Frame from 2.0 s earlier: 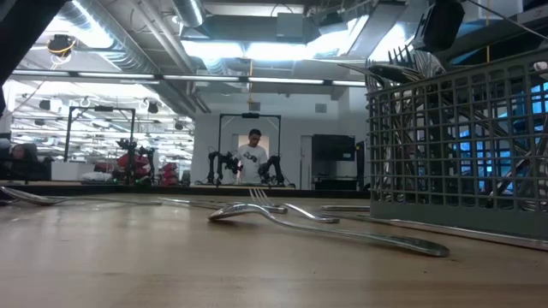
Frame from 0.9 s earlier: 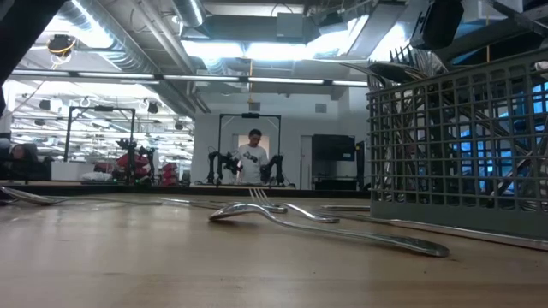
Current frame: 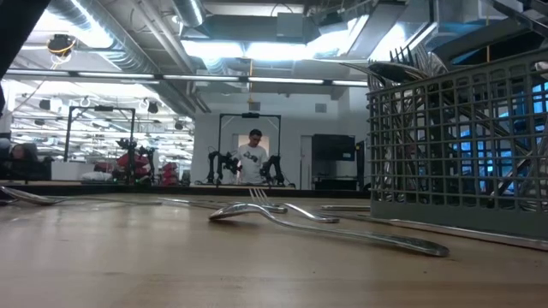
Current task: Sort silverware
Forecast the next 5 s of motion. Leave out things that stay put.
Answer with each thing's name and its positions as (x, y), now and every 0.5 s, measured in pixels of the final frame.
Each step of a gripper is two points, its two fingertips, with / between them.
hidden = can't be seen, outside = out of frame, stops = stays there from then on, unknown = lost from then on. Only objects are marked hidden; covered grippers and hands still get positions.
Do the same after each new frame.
silver fork: (295, 208) (295, 208) (295, 208) (295, 208) (295, 208) (295, 208) (305, 209) (311, 210) (311, 210) (312, 209) (317, 208)
robot's left gripper: outside (283, 43)/(289, 40) (261, 115)/(267, 113) (260, 157)/(262, 156) (253, 171)/(257, 171) (258, 172)/(262, 171) (249, 192)/(253, 190) (241, 185)/(245, 182) (270, 188)/(274, 184) (273, 199)/(277, 196) (277, 193)/(277, 193)

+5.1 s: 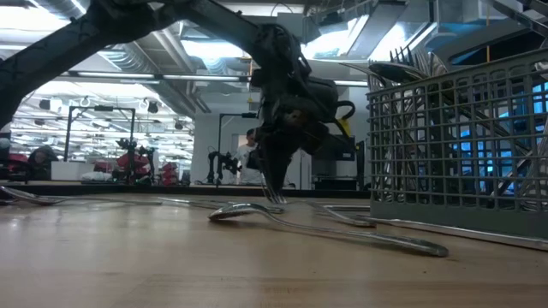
silver fork: (319, 208) (291, 174) hidden hidden hidden hidden (366, 68) (378, 99) (384, 118) stops
robot's left gripper: (274, 190)/(274, 190) (264, 131)/(264, 131) (258, 23)/(258, 22) outside outside outside (330, 0)/(330, 0) (346, 16)/(343, 19) (316, 60)/(319, 55) (250, 69)/(251, 63) (240, 50)/(238, 43)

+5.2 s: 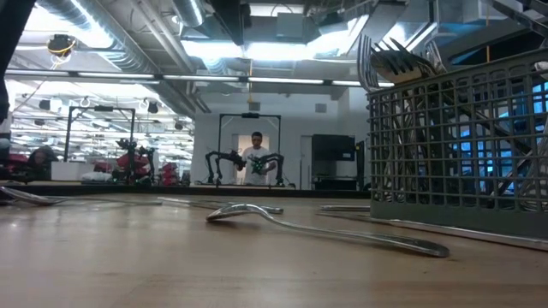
silver fork: (363, 208) (363, 208) (363, 208) (363, 208) (363, 208) (360, 205) (355, 202) stops
robot's left gripper: (239, 45)/(236, 38) (268, 85)/(265, 77) (343, 112)/(342, 109) (343, 193)/(344, 193) (337, 213)/(340, 216) (326, 210)/(330, 210) (318, 208)/(323, 204) stops
robot's right gripper: outside outside outside outside outside outside (397, 49)/(396, 52) (419, 120)/(411, 121) (402, 163)/(394, 162) (404, 191)/(396, 187) (407, 204)/(399, 199)

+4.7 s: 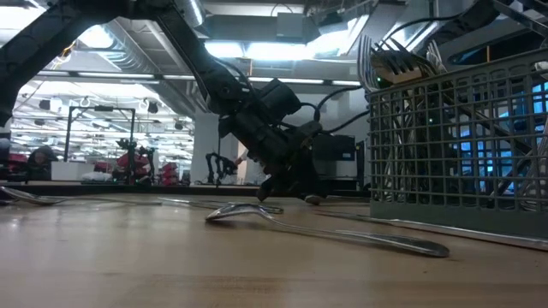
silver fork: (352, 200) (352, 200) (352, 200) (351, 198) (360, 177) hidden hidden hidden hidden (441, 111) (441, 114)
robot's left gripper: (317, 206)/(323, 201) (318, 206)/(323, 201) (321, 206)/(326, 200) (321, 204)/(326, 198) (311, 158)/(314, 152) (278, 122)/(280, 117) (248, 133)/(248, 128) (228, 160)/(227, 155) (236, 161)/(235, 156) (248, 155)/(248, 150) (248, 154)/(247, 149)
robot's right gripper: (403, 194)/(396, 190) (403, 205)/(396, 199) (404, 214)/(401, 212) (405, 205)/(404, 205) (421, 170)/(421, 170) (418, 88)/(418, 88) outside outside outside outside outside

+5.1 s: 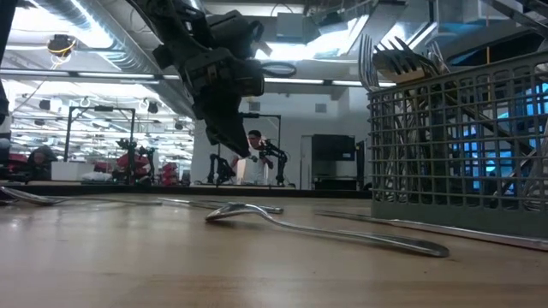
silver table knife: (435, 228) (435, 228) (435, 228) (435, 228) (435, 228) (432, 227) (427, 226) (417, 226) (407, 227) stops
robot's left gripper: (247, 154)/(247, 149) (245, 152)/(243, 146) (286, 110)/(281, 104) (322, 119)/(316, 119) (354, 184)/(351, 186) (332, 210)/(333, 212) (327, 220)/(327, 222) (300, 216)/(297, 218) (276, 221)/(271, 222) (274, 188)/(269, 186) (277, 178)/(258, 180)

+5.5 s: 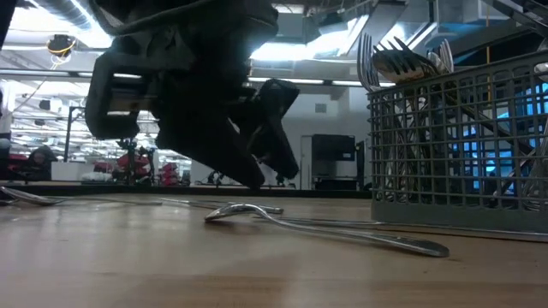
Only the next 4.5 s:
silver spoon: (327, 231) (312, 229) (296, 227) (283, 225) hidden hidden hidden hidden (403, 27) (413, 30)
robot's left gripper: (297, 173)/(268, 182) (282, 228)/(257, 237) (260, 238)/(259, 238) (260, 221)/(260, 221) (257, 176)/(257, 176) (255, 100)/(255, 100) outside outside outside (395, 27)/(395, 26)

